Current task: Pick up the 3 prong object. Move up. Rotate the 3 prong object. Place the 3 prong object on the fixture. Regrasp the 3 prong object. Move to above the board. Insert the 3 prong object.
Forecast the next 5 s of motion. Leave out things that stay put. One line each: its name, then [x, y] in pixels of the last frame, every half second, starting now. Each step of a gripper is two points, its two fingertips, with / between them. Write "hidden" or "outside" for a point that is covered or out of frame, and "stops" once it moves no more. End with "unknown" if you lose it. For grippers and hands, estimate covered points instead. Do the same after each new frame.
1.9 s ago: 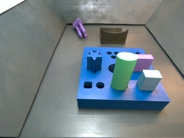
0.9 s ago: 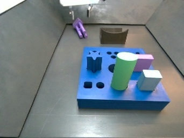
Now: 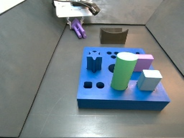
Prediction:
purple 3 prong object: [78, 28] [78, 26] [78, 23] [77, 21] [79, 18] [81, 15] [79, 14] [75, 14] [72, 13] [70, 12] [70, 11]
gripper: [80, 28]/[72, 29] [80, 27]/[74, 28] [78, 27]/[72, 28] [78, 21]/[72, 22] [83, 17]/[76, 17] [85, 15]/[78, 15] [85, 16]/[78, 15] [85, 16]/[78, 15] [84, 16]/[79, 14] [83, 16]/[80, 14] [81, 16]/[81, 14]

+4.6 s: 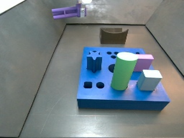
purple 3 prong object: [70, 12] [70, 10] [72, 10] [75, 9] [78, 9] [80, 9] [80, 12] [80, 19] [81, 26] [81, 29] [81, 29]
gripper: [82, 16]/[80, 14] [81, 16]/[82, 14] [80, 16]/[83, 14] [79, 16]/[84, 14] [78, 16]/[85, 15] [78, 15]/[85, 15] [77, 17]/[85, 17] [78, 26]/[85, 27] [78, 33]/[85, 33] [75, 32]/[90, 33] [74, 25]/[90, 25]

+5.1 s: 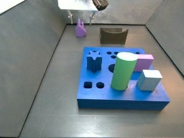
gripper: [74, 23]/[90, 24] [73, 20]/[89, 19] [75, 23]/[88, 20] [76, 24]/[86, 20] [79, 25]/[84, 19] [82, 25]/[81, 19] [85, 25]/[78, 19] [87, 24]/[76, 20] [89, 23]/[74, 20] [89, 22]/[74, 21] [89, 28]/[74, 27]

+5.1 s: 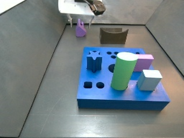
purple 3 prong object: [81, 29] [81, 29] [81, 27] [81, 19] [81, 14] [81, 7] [80, 0] [83, 0] [91, 0] [97, 0] [105, 0]
gripper: [89, 29]/[74, 28] [89, 35]/[74, 34] [85, 33]/[79, 33] [85, 26]/[78, 26] [86, 20]/[78, 20] [85, 13]/[78, 12] [85, 3]/[77, 3] [89, 1]/[81, 1] [96, 3]/[88, 3] [102, 4]/[93, 4] [112, 6]/[102, 6]

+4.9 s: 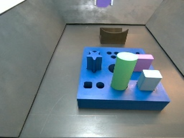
purple 3 prong object: [103, 0] [113, 2] [116, 4] [115, 6] [114, 15] [114, 23] [115, 27] [115, 28] stops
gripper: [109, 6]/[100, 6] [121, 7]/[112, 7] [123, 6]/[114, 6] [124, 6]/[114, 6] [121, 17]/[112, 17] [120, 28]/[112, 28] [120, 28]/[112, 28] [128, 21]/[108, 20] [131, 4]/[109, 2] outside outside

